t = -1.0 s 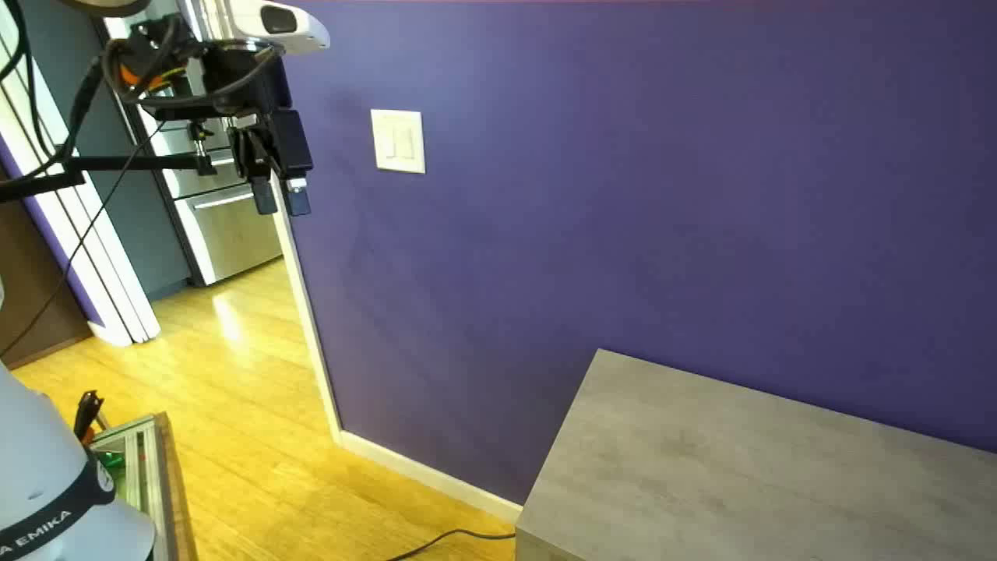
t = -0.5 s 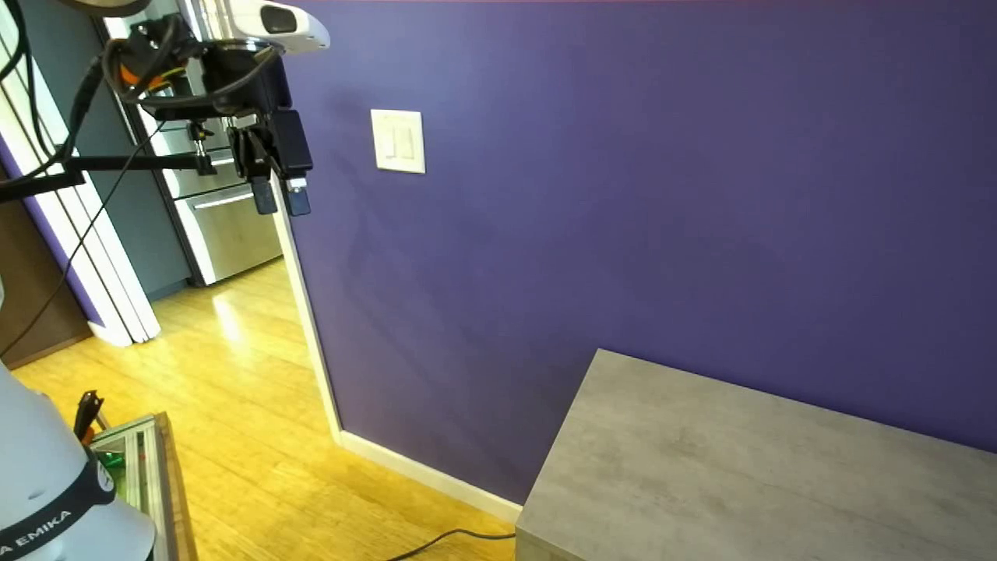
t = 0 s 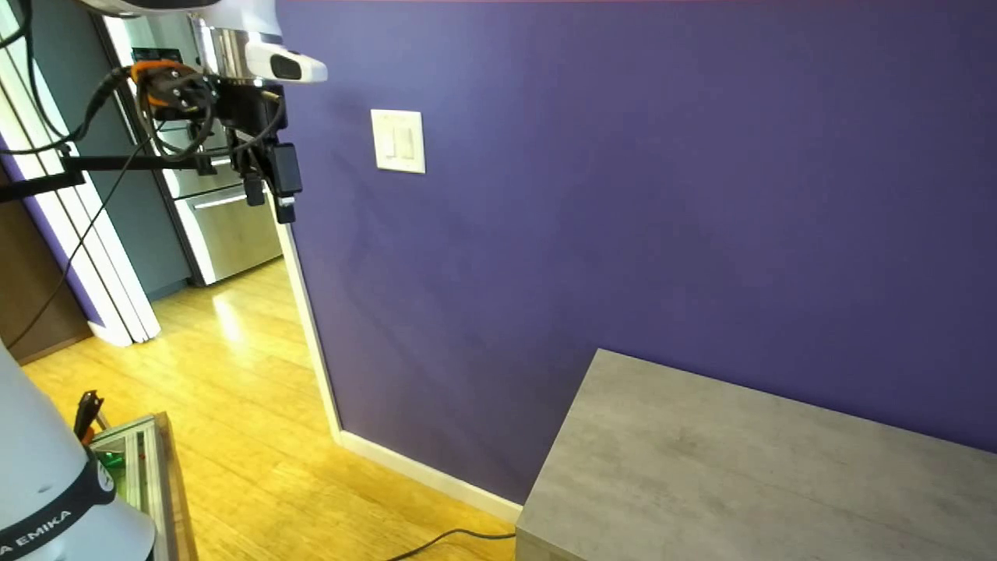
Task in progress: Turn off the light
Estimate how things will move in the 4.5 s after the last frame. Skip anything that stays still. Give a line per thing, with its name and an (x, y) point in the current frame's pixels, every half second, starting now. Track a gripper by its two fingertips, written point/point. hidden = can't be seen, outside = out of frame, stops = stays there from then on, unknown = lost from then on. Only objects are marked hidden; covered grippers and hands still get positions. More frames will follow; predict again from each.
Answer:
gripper: (287, 222)/(260, 206) (315, 208)/(295, 180) (350, 183)/(340, 164) (366, 162)/(365, 160) (370, 161)/(370, 160) (374, 157)/(374, 157) (384, 152)/(384, 151) (381, 155)/(380, 154) (368, 152)/(367, 152) (380, 150)/(367, 138)

